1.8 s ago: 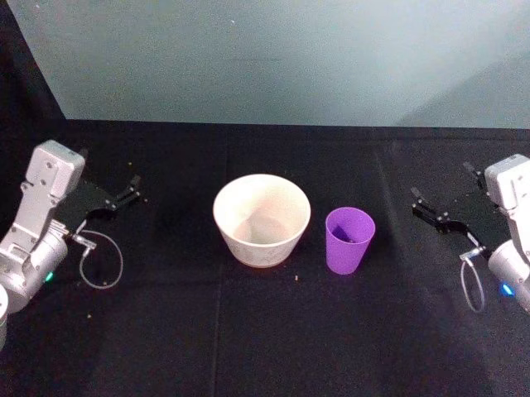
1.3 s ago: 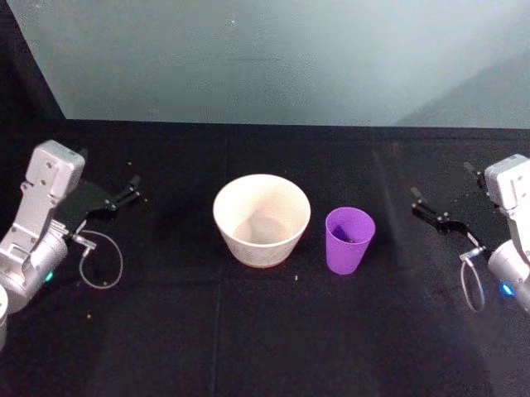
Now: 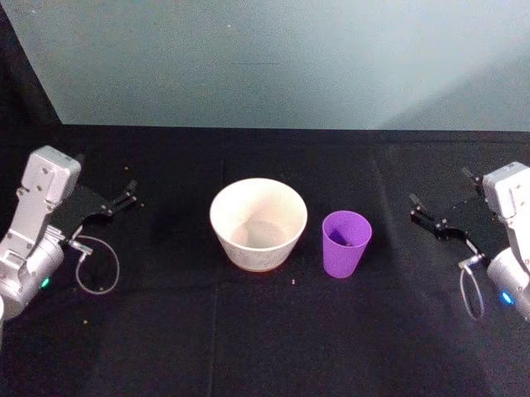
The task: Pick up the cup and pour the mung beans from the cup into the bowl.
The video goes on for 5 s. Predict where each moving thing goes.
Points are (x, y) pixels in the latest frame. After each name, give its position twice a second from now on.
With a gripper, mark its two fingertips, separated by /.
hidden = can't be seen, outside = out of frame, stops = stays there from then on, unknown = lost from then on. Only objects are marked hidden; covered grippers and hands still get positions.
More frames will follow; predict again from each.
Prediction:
purple plastic cup: (348, 241) (348, 241) (348, 241) (349, 236) (356, 212) (363, 187) (367, 173) stops
robot's right gripper: (413, 197)/(462, 172) (400, 251)/(446, 219) (351, 266)/(392, 235) (319, 243)/(358, 217) (319, 233)/(350, 212) (338, 173)/(371, 154) (342, 166)/(375, 147) stops

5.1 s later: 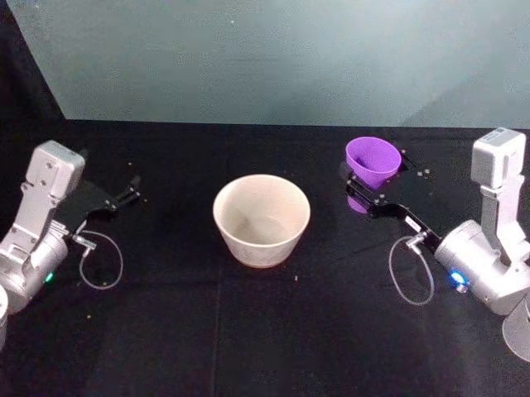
purple plastic cup: (367, 175) (367, 175) (367, 175) (367, 175) (367, 175) (353, 172) (323, 169) (302, 168) (296, 170) (292, 172) (290, 174)
robot's right gripper: (341, 168)/(374, 149) (341, 168)/(374, 149) (341, 168)/(374, 149) (341, 168)/(374, 149) (341, 168)/(374, 149) (329, 169)/(362, 145) (299, 179)/(320, 142) (284, 185)/(293, 145) (278, 190)/(277, 152) (275, 192)/(269, 156) (274, 193)/(265, 158)

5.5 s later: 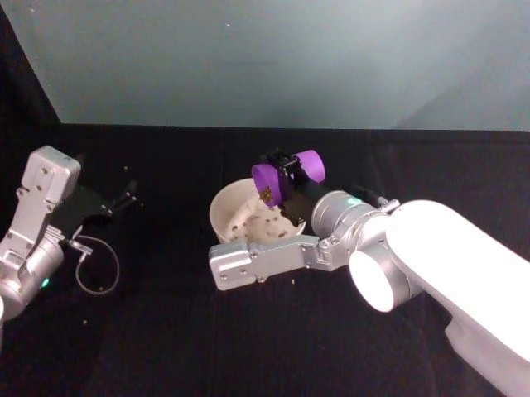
purple plastic cup: (287, 175) (286, 176) (284, 179) (286, 177) (286, 176) (285, 176) (282, 179) (275, 183) (273, 183) (292, 172) (324, 159)
green mung beans: (267, 197) (265, 207) (262, 217) (262, 220) (261, 223) (261, 226) (260, 229) stops
robot's right gripper: (273, 194)/(263, 159) (272, 195)/(261, 160) (271, 197)/(259, 163) (271, 198)/(259, 164) (271, 199)/(258, 165) (271, 197)/(256, 165) (271, 199)/(250, 170) (275, 200)/(245, 180) (273, 200)/(243, 180) (284, 190)/(263, 161) (311, 172)/(317, 133)

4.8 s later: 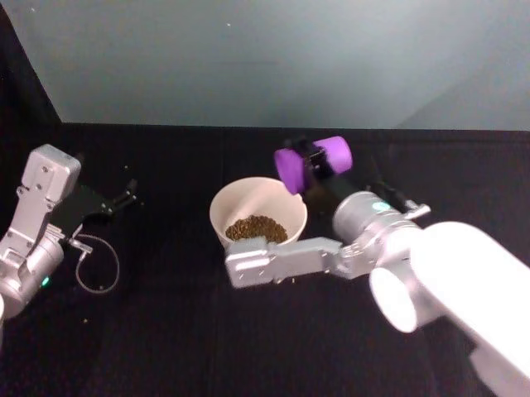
purple plastic cup: (311, 163) (344, 152) (354, 168) (360, 177) (362, 179) (364, 193) (358, 205) (355, 209) stops
robot's right gripper: (298, 179)/(292, 143) (324, 170)/(346, 133) (334, 180)/(367, 152) (335, 181)/(368, 153) (338, 181)/(371, 153) (341, 189)/(372, 166) (332, 200)/(360, 180) (329, 204)/(356, 185) (325, 204)/(360, 180) (336, 179)/(378, 152) (386, 155)/(434, 133)

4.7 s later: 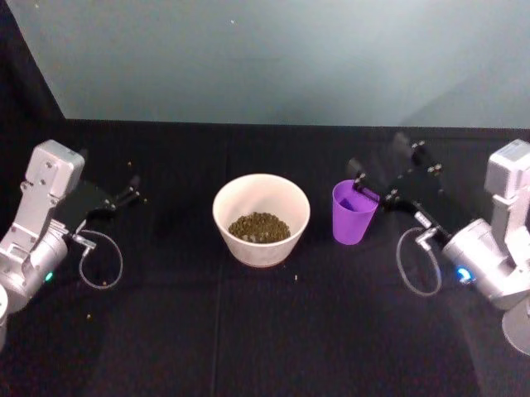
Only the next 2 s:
robot's right gripper: (352, 163)/(397, 137) (407, 168)/(456, 151) (409, 201)/(456, 185) stops

